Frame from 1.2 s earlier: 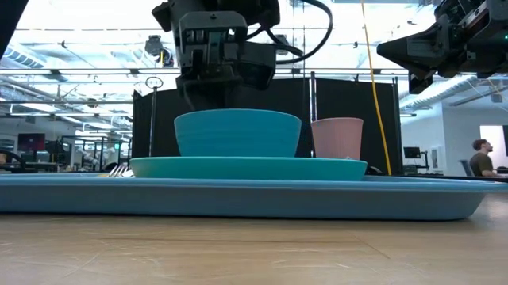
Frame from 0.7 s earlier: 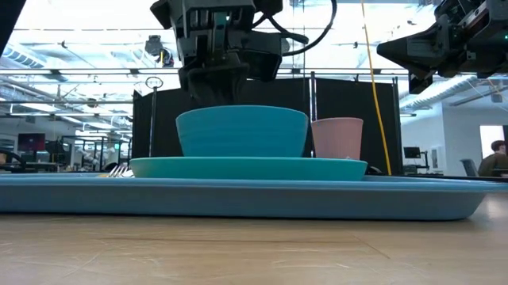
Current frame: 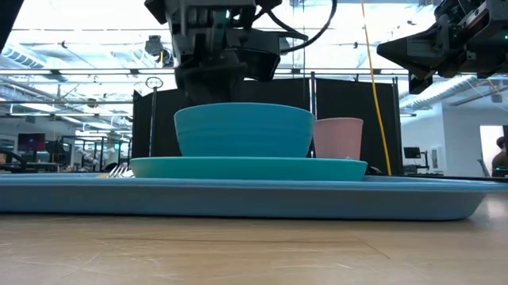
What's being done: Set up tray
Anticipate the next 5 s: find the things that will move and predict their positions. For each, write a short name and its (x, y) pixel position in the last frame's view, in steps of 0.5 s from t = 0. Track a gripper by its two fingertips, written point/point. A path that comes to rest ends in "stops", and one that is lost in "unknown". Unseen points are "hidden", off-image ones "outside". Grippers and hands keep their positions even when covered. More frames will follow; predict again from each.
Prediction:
left gripper: (227, 124)/(219, 124) (268, 93)/(264, 93) (249, 35)/(246, 38) (173, 11)/(172, 15) (153, 33)/(152, 37) (137, 52)/(136, 56) (137, 58)/(136, 63) stops
right gripper: (378, 48)/(378, 52) (378, 48)/(378, 52) (377, 50)/(377, 55) (377, 54)/(378, 59) (377, 54)/(378, 59) (380, 50)/(380, 55) (395, 26)/(393, 31) (402, 20)/(401, 26) (378, 59)/(379, 64) (376, 70)/(376, 75) (381, 94)/(381, 99)

